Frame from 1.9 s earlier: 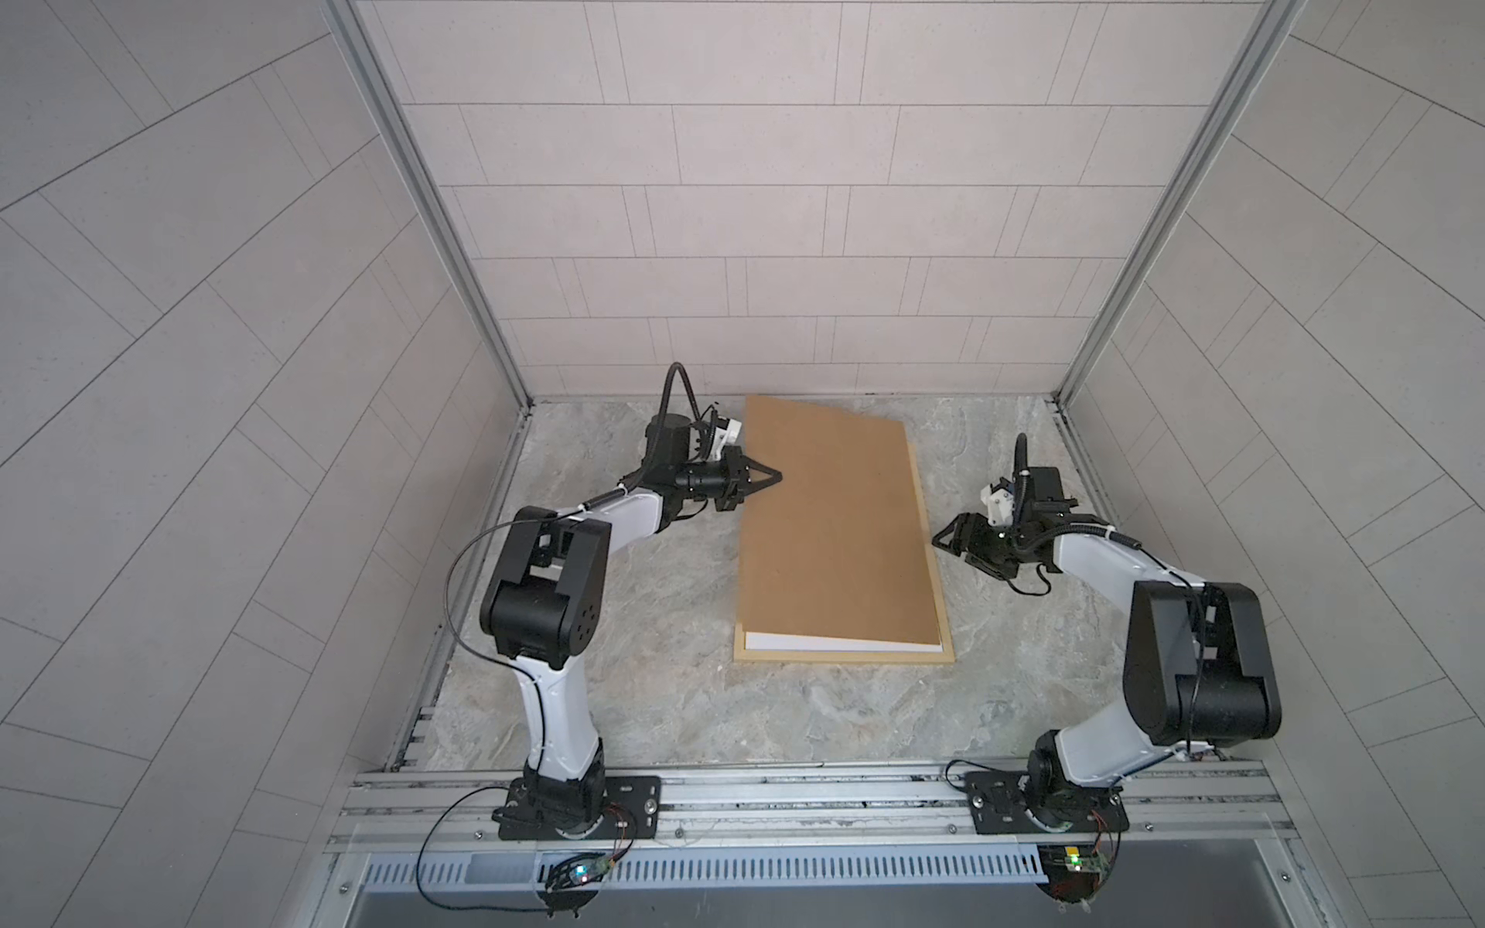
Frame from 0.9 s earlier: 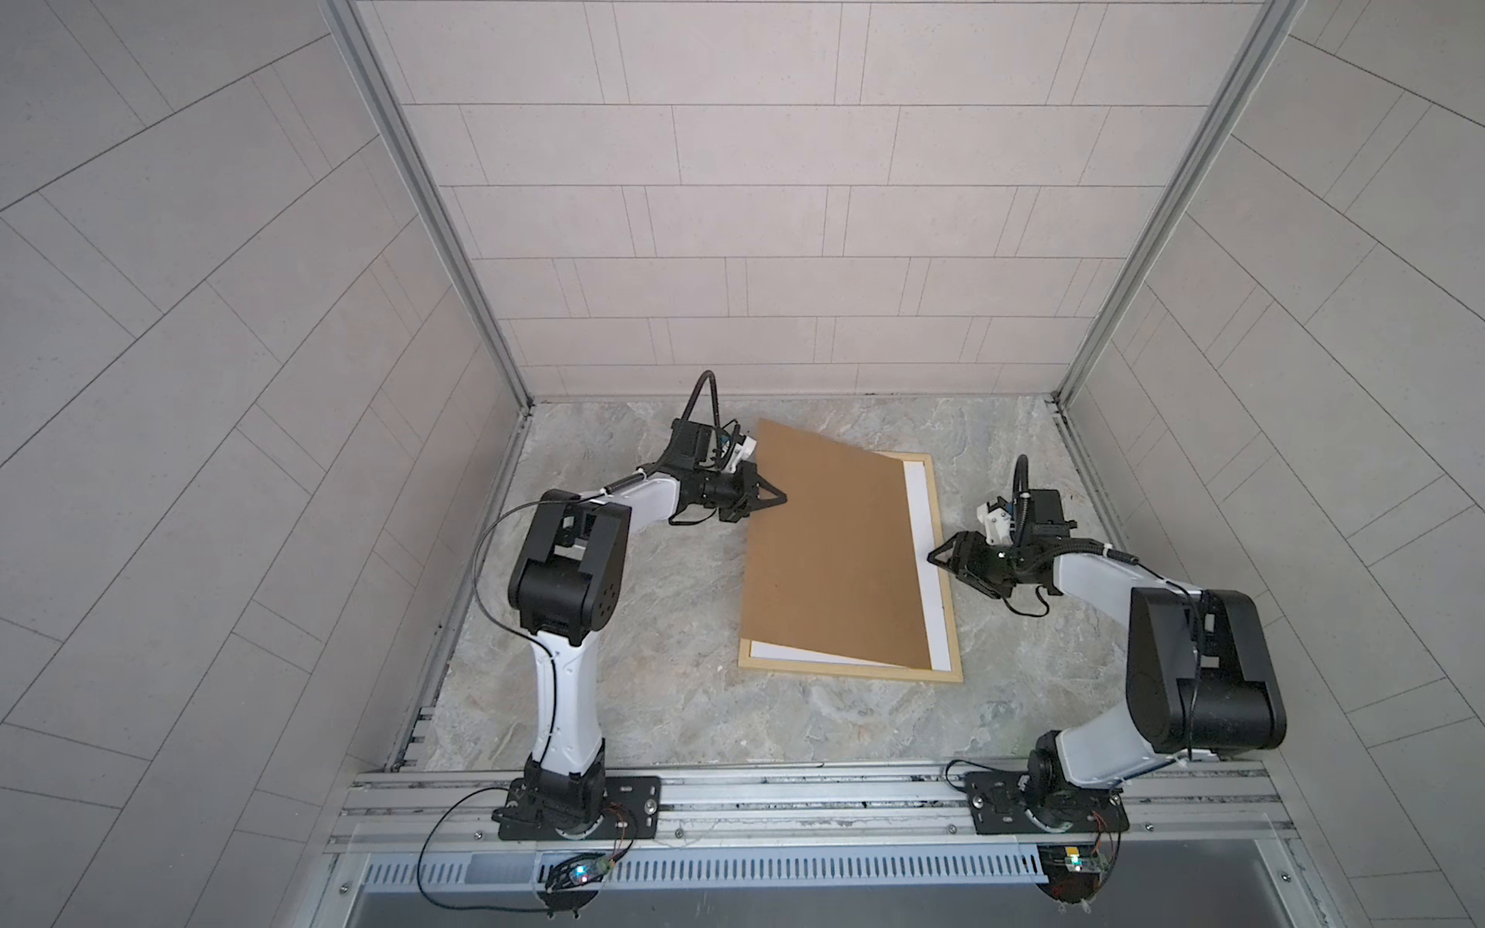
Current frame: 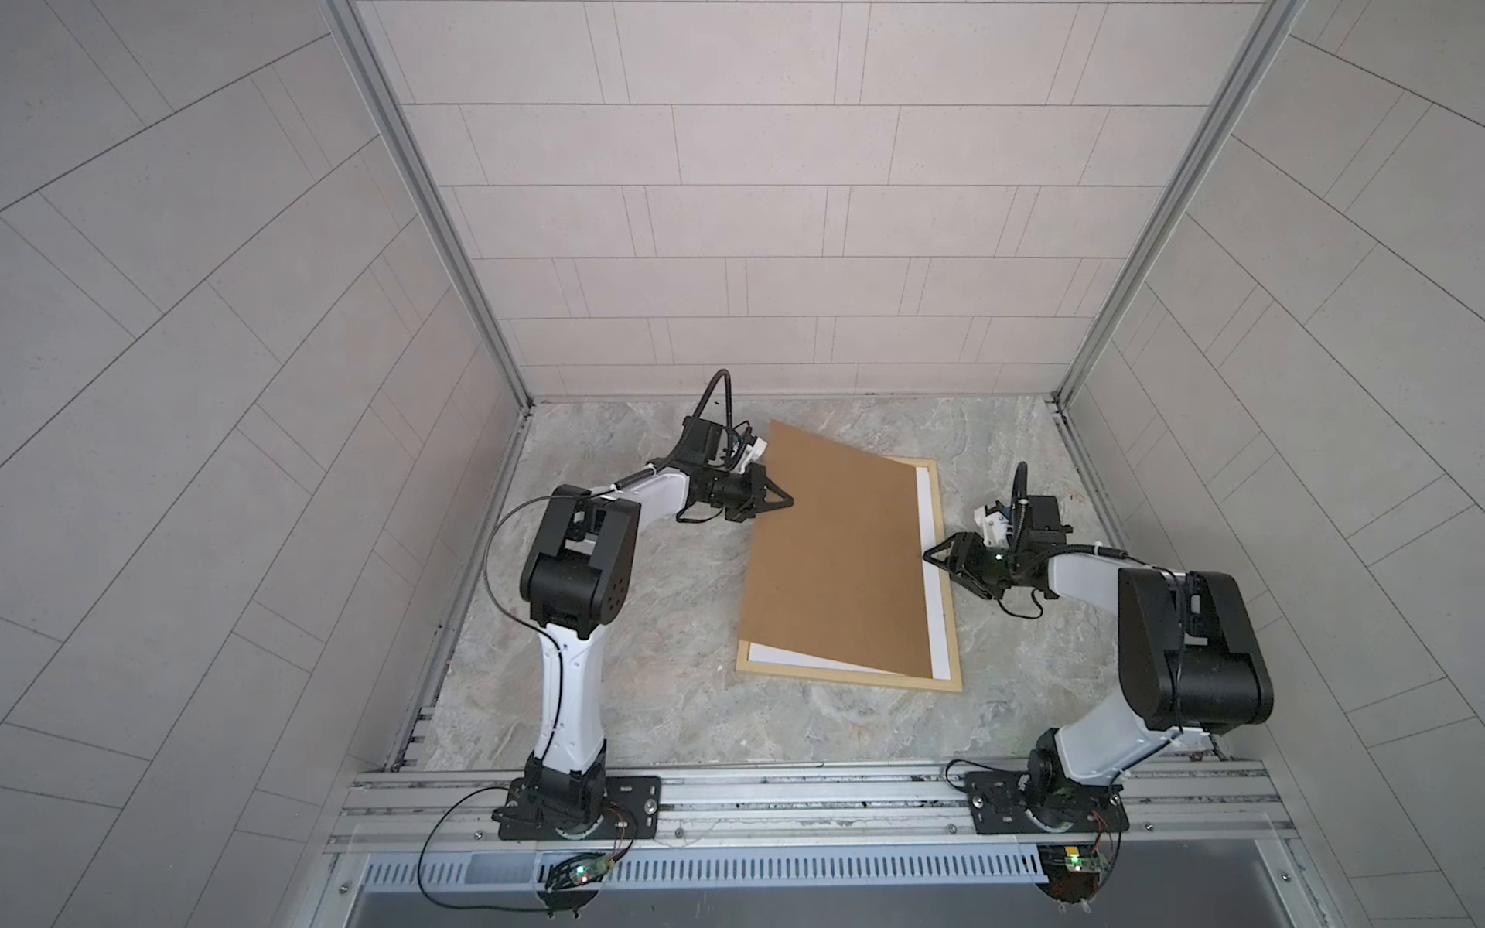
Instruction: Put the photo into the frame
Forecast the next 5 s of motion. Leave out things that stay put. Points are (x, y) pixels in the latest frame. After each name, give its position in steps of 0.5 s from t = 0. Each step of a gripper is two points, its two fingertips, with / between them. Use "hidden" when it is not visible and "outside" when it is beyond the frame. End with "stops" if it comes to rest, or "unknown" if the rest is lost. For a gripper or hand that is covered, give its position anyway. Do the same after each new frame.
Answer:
brown backing board: (838, 543) (841, 545) (845, 547) (847, 550) (846, 555) (837, 567) (835, 580) stops
left gripper: (794, 501)/(791, 506) (799, 503)/(796, 507) (803, 505)/(801, 509) (805, 509)/(801, 513) (802, 516)/(797, 520) (788, 527)/(778, 530) (769, 552)/(721, 549) (762, 561)/(706, 557) (756, 568)/(693, 563) stops
right gripper: (921, 554)/(926, 561) (920, 551)/(926, 560) (919, 550)/(926, 559) (919, 550)/(926, 559) (918, 550)/(923, 557) (908, 556)/(915, 565) (908, 562)/(915, 571) (914, 574)/(921, 584) (918, 586)/(925, 595) stops

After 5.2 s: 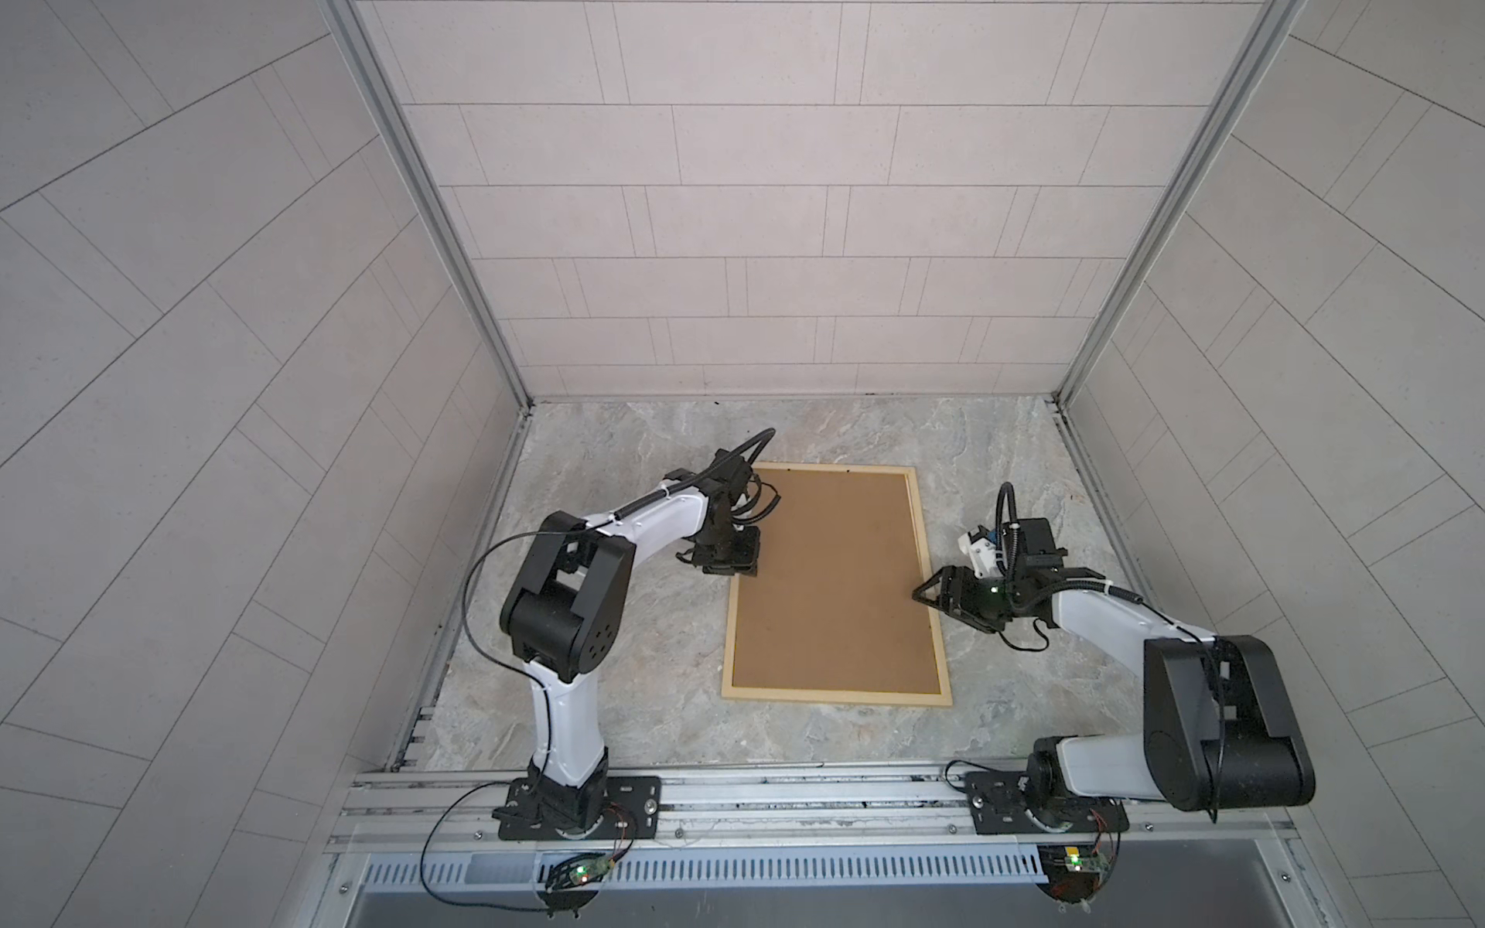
left gripper: (754, 573)/(696, 568) (759, 576)/(697, 568) (763, 578)/(698, 569) (761, 578)/(694, 571) (764, 579)/(697, 572) (768, 582)/(702, 574) (773, 585)/(709, 575) (776, 588)/(715, 577) (780, 592)/(721, 576) (785, 592)/(727, 574) (791, 589)/(733, 573)

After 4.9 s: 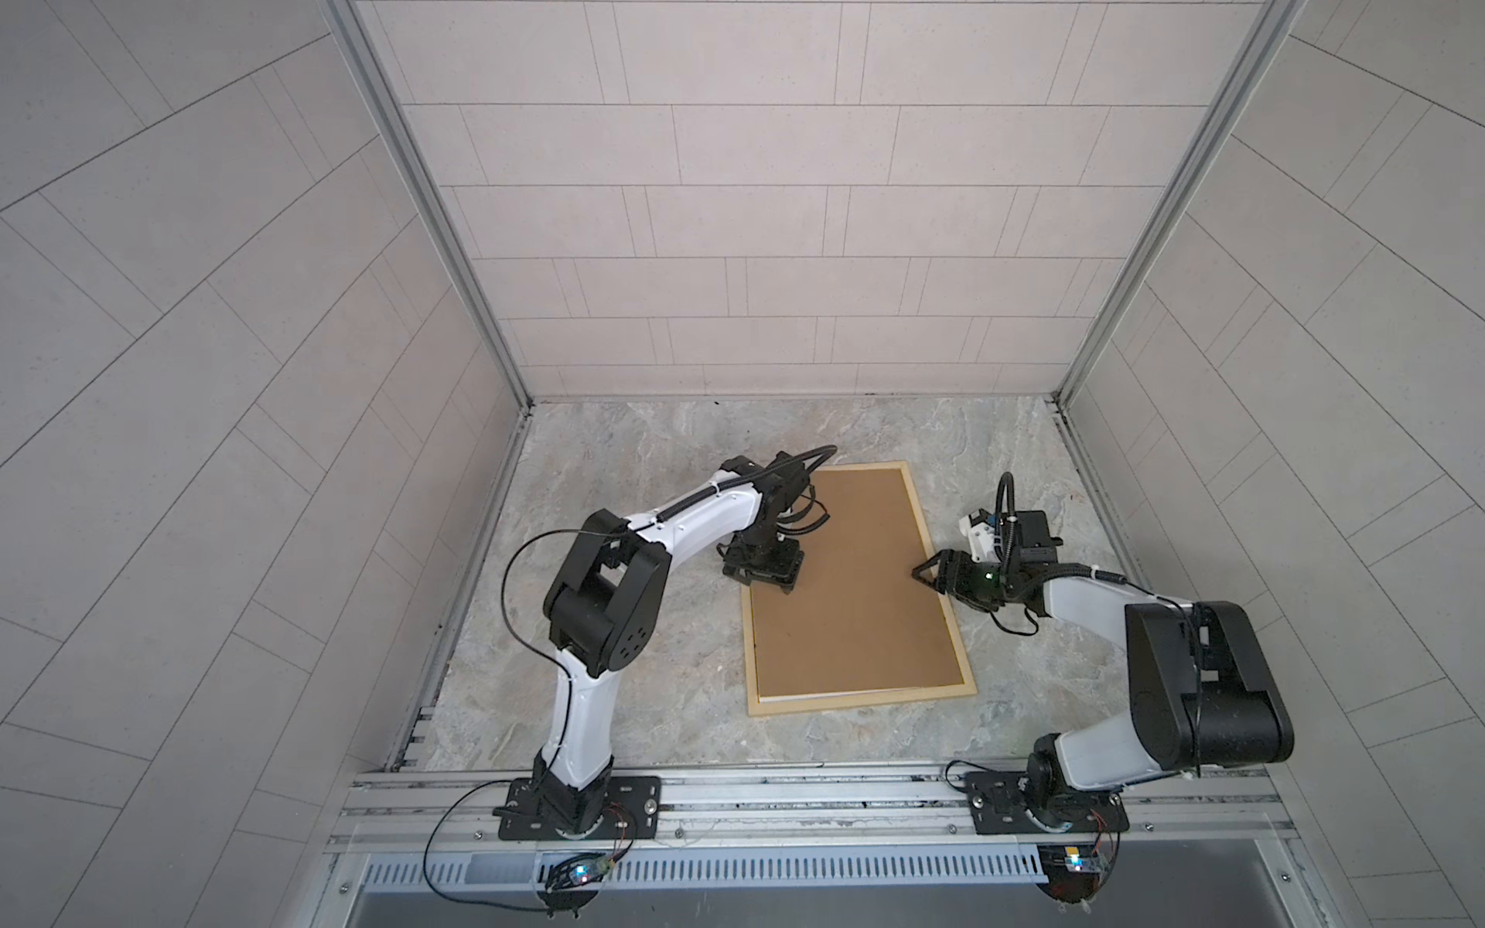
left gripper: (789, 589)/(731, 573) (802, 588)/(746, 571) (797, 604)/(739, 588) (780, 632)/(719, 617) (762, 660)/(698, 646) (760, 669)/(695, 655) (764, 679)/(699, 666) (763, 683)/(700, 669) (759, 680)/(698, 664) (761, 682)/(698, 666) (773, 682)/(705, 666)
right gripper: (910, 571)/(917, 580) (903, 577)/(910, 587) (900, 581)/(907, 590) (900, 583)/(907, 592) (900, 584)/(907, 594) (900, 585)/(907, 594) (897, 587)/(904, 595) stops

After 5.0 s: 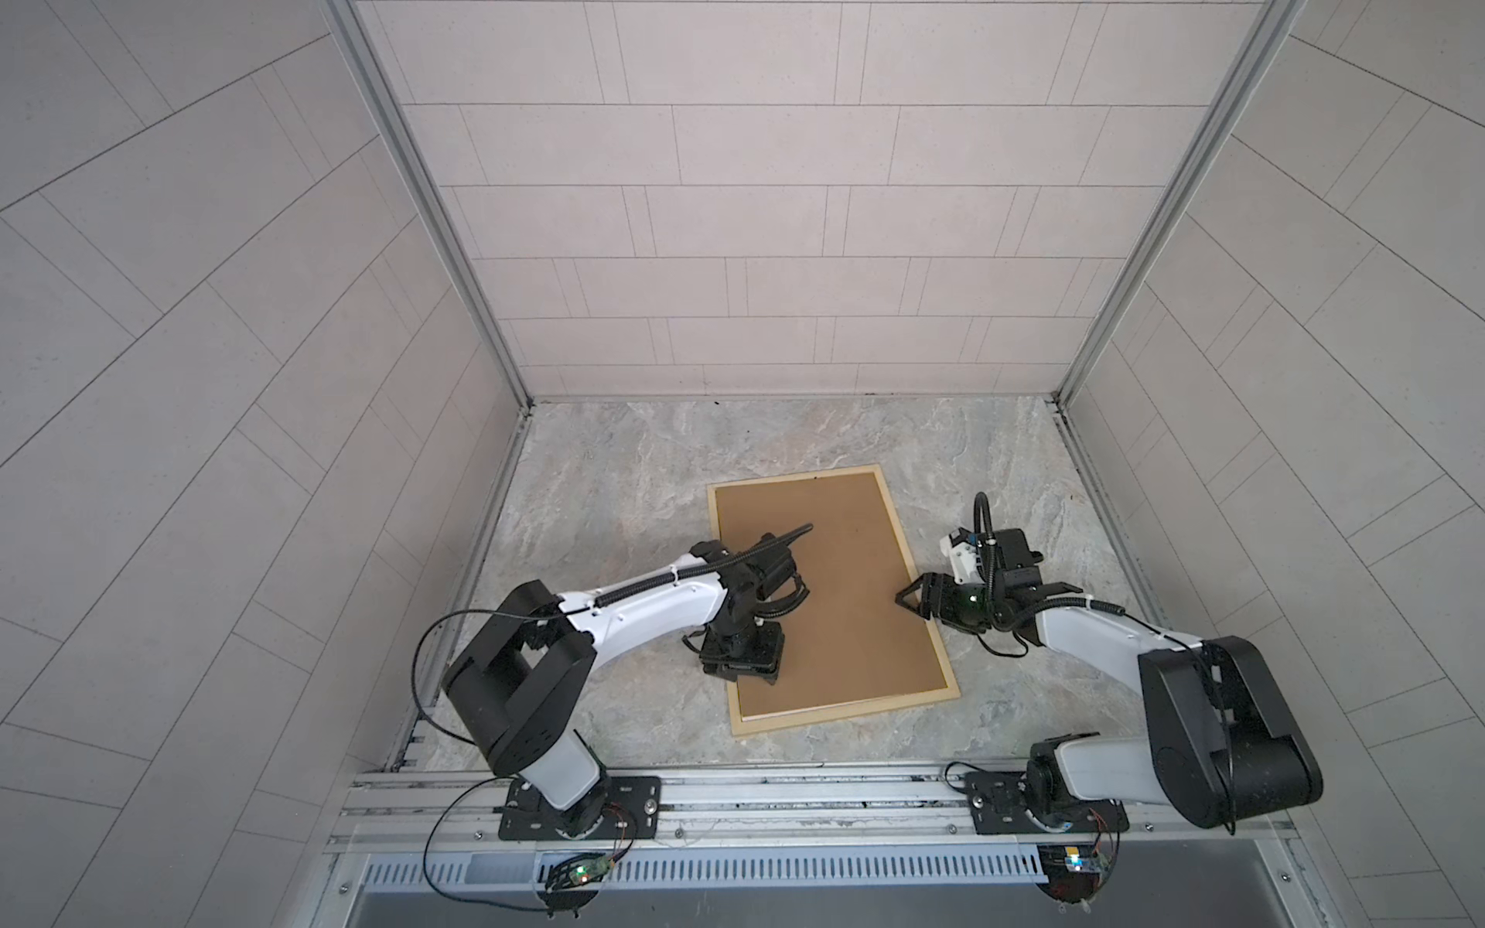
left gripper: (773, 682)/(705, 666) (774, 669)/(704, 654) (775, 656)/(703, 642) (740, 633)/(668, 629) (747, 610)/(682, 606) (752, 612)/(689, 606) (747, 613)/(681, 609) (736, 622)/(671, 619) (737, 629)/(672, 625) (737, 633)/(674, 630) (749, 642)/(690, 634)

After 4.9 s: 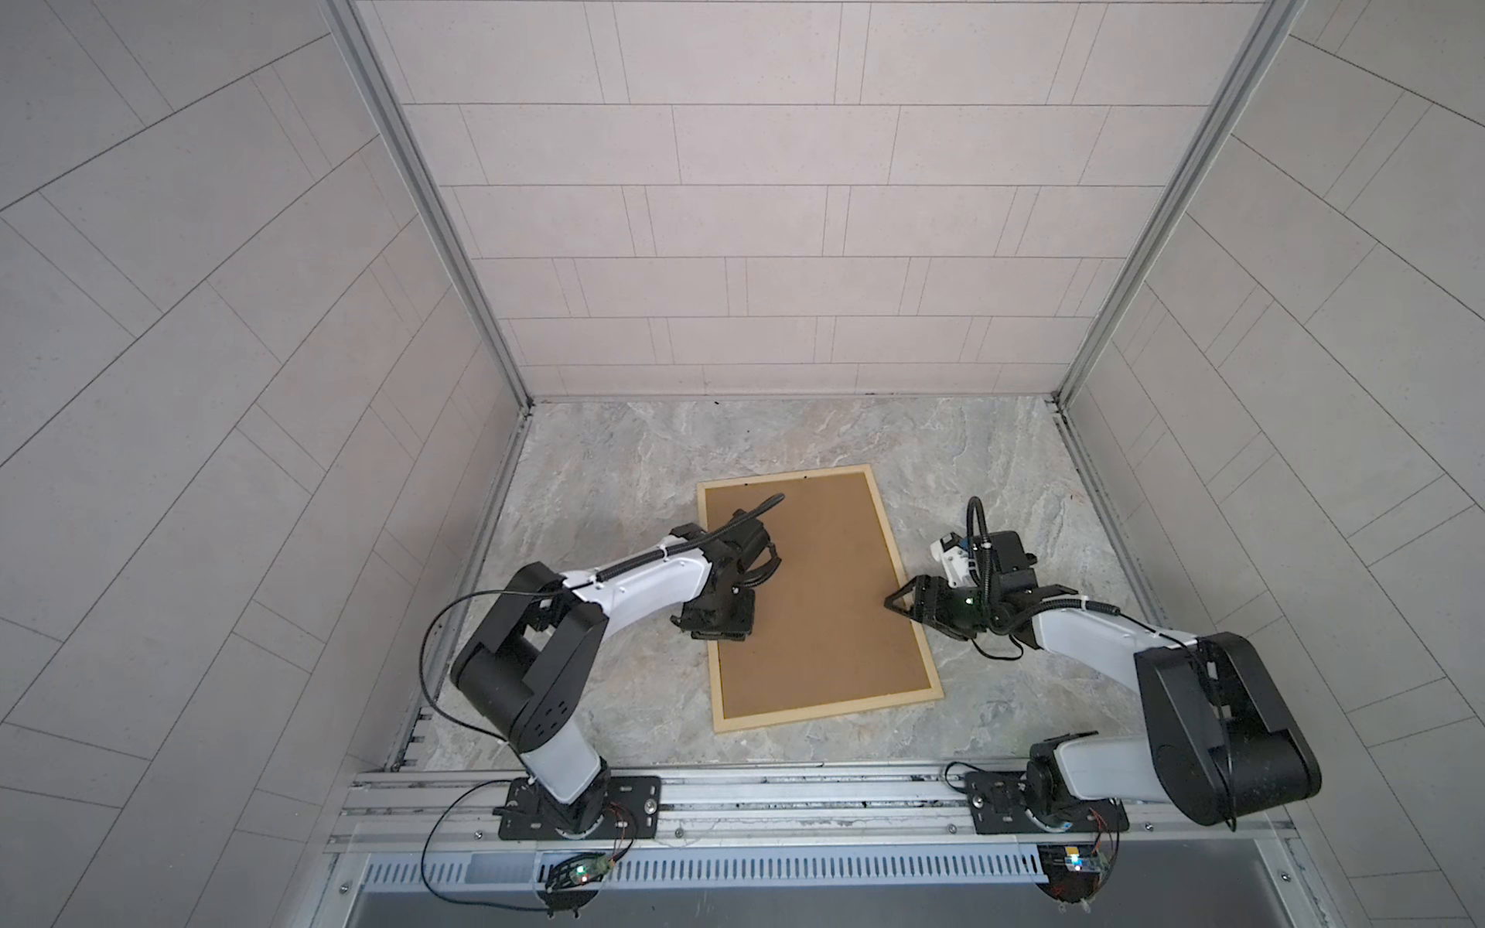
left gripper: (745, 640)/(687, 633) (763, 650)/(702, 637) (752, 638)/(690, 631) (722, 610)/(659, 619) (722, 599)/(654, 615) (717, 599)/(652, 615) (698, 582)/(638, 603) (700, 591)/(632, 615) (705, 610)/(638, 636) stops
right gripper: (882, 601)/(889, 608) (878, 608)/(885, 614) (881, 609)/(887, 616) (886, 606)/(893, 613) (877, 603)/(884, 610) (868, 619)/(877, 626) (893, 617)/(900, 626) (905, 632)/(915, 640) (898, 645)/(912, 652) (893, 643)/(906, 649) (887, 642)/(901, 646)

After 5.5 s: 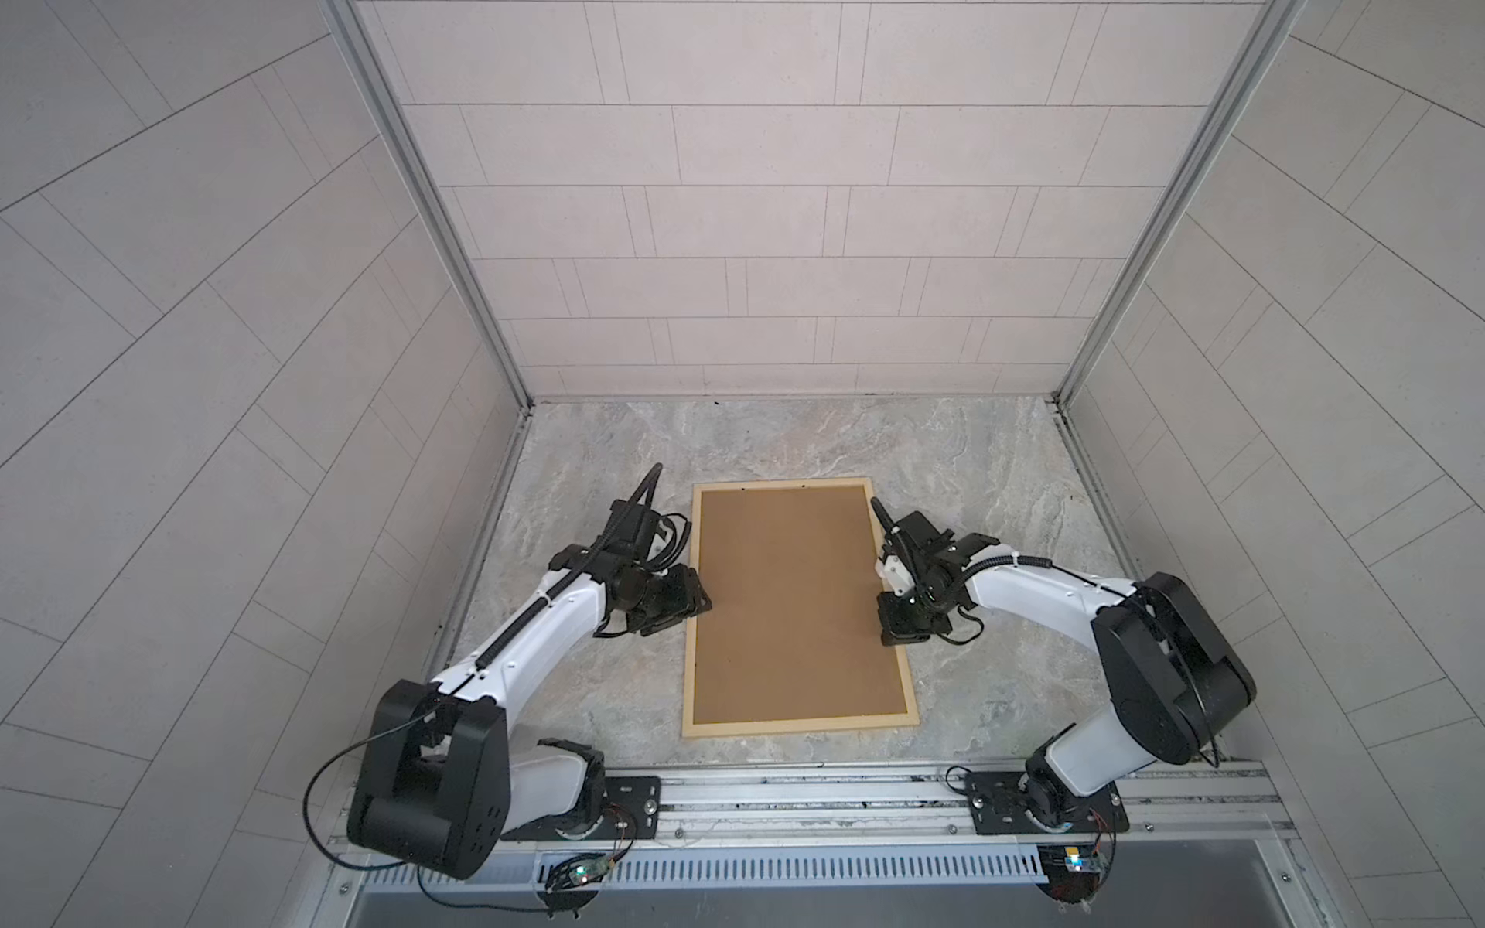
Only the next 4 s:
left gripper: (710, 608)/(640, 633) (704, 614)/(639, 637) (691, 629)/(627, 645) (680, 629)/(615, 650) (680, 645)/(615, 659) (691, 657)/(628, 663) (699, 663)/(635, 665) stops
right gripper: (882, 640)/(896, 643) (882, 629)/(896, 631) (877, 626)/(891, 636) (863, 606)/(879, 619) (851, 606)/(870, 619) (844, 611)/(862, 623) (840, 618)/(859, 628) stops

